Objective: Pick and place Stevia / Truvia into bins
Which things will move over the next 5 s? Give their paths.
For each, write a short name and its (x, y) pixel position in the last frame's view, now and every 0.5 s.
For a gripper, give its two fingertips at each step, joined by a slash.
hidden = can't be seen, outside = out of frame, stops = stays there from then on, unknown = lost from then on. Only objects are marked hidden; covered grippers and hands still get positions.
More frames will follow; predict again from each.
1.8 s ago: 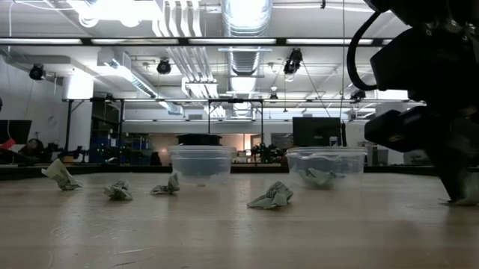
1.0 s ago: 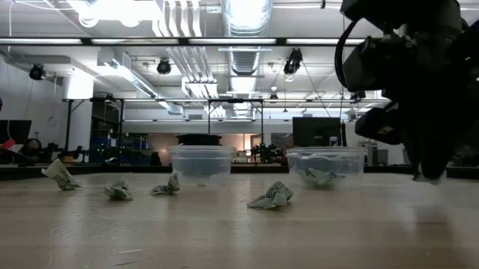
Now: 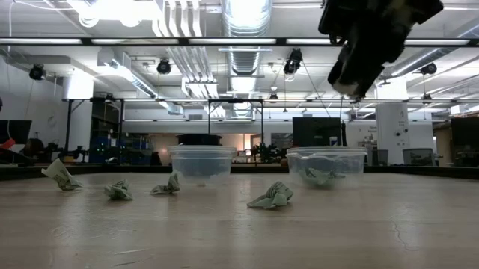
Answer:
crumpled green paper packet: (346, 87) (317, 89) (320, 179) stops
robot's right gripper: (344, 86)/(344, 86) (314, 86)/(314, 86) (311, 84)/(309, 94) (304, 76)/(303, 88) (288, 55)/(287, 67) (285, 52)/(284, 63) (289, 45)/(287, 56) outside/(318, 1) outside outside/(384, 5) (380, 37)/(375, 45)

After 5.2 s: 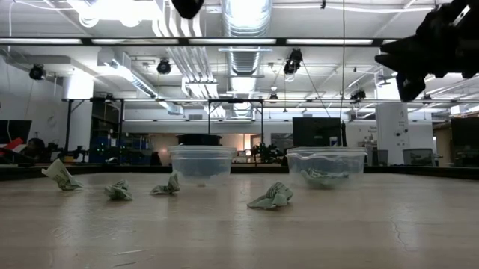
crumpled green paper packet: (62, 176) (62, 176) (62, 176) (62, 176) (62, 176) (64, 176) (65, 176) (67, 176) (86, 145) (106, 111) (151, 99)
robot's left gripper: outside (209, 8)/(209, 7) (134, 53)/(134, 53) (100, 63)/(98, 59) (86, 100)/(73, 83) (84, 135)/(69, 122) (81, 175)/(63, 167) (77, 193)/(59, 190) (63, 190)/(62, 190) (108, 114)/(108, 114) (162, 90)/(162, 90)
robot's right gripper: (379, 51)/(375, 58) (380, 74)/(375, 79) stops

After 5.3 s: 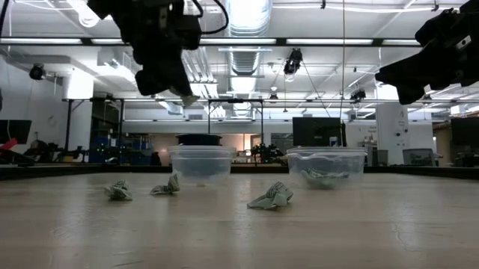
crumpled green paper packet: (186, 96) (209, 96) (205, 137) (201, 169) stops
crumpled green paper packet: (118, 191) (118, 191) (118, 191) (118, 191) (118, 191) (118, 191) (118, 191) (118, 191) (104, 190) (89, 188) (115, 92)
robot's left gripper: (193, 93)/(193, 93) (214, 94)/(214, 94) (212, 97)/(217, 86) (205, 78)/(206, 58) (178, 53)/(174, 24) (155, 74)/(149, 49) (147, 105)/(144, 87) (141, 159)/(138, 147) (143, 194)/(140, 188) (125, 194)/(124, 194) (144, 98)/(144, 98)

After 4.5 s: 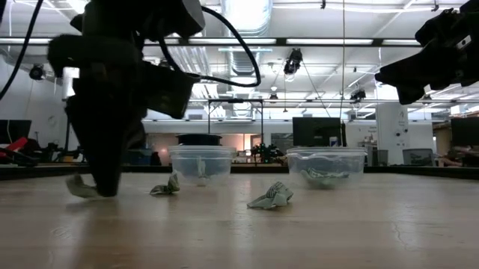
crumpled green paper packet: (89, 188) (115, 92) (192, 80) (205, 97) (218, 114) (214, 174) stops
robot's left gripper: (125, 194)/(124, 194) (144, 98)/(144, 98) (211, 76)/(211, 76) (219, 94)/(219, 94) (217, 96)/(219, 93) (215, 93)/(221, 81) (193, 100)/(202, 87) (185, 111)/(199, 100) (194, 130)/(211, 119) (170, 137)/(187, 128) (166, 152)/(184, 145)

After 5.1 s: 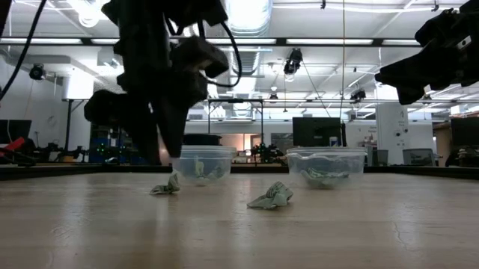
crumpled green paper packet: (167, 185) (173, 185) (176, 184) (175, 183) (175, 183) (175, 183) (177, 183) (180, 182) (183, 182) (207, 140) (207, 126)
robot's left gripper: (165, 162)/(183, 155) (159, 205)/(177, 202) (178, 176)/(196, 168) (209, 137)/(226, 125) (200, 143)/(216, 132) (173, 153)/(184, 145) (168, 174)/(179, 170) (167, 196)/(178, 193) (168, 202)/(169, 202) (214, 137)/(214, 136) (198, 134)/(198, 134)

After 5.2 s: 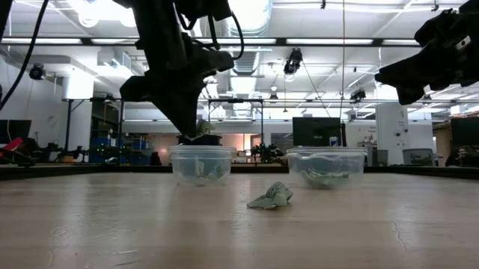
crumpled green paper packet: (199, 130) (192, 172) stops
robot's left gripper: (195, 135)/(195, 135) (194, 135)/(199, 134) (240, 108)/(254, 92) (272, 35)/(270, 11) (257, 51)/(249, 33) (273, 78)/(265, 61) (283, 73)/(277, 55) (287, 69)/(284, 49) (291, 64)/(289, 45) (290, 70)/(286, 53) (289, 151)/(285, 146)

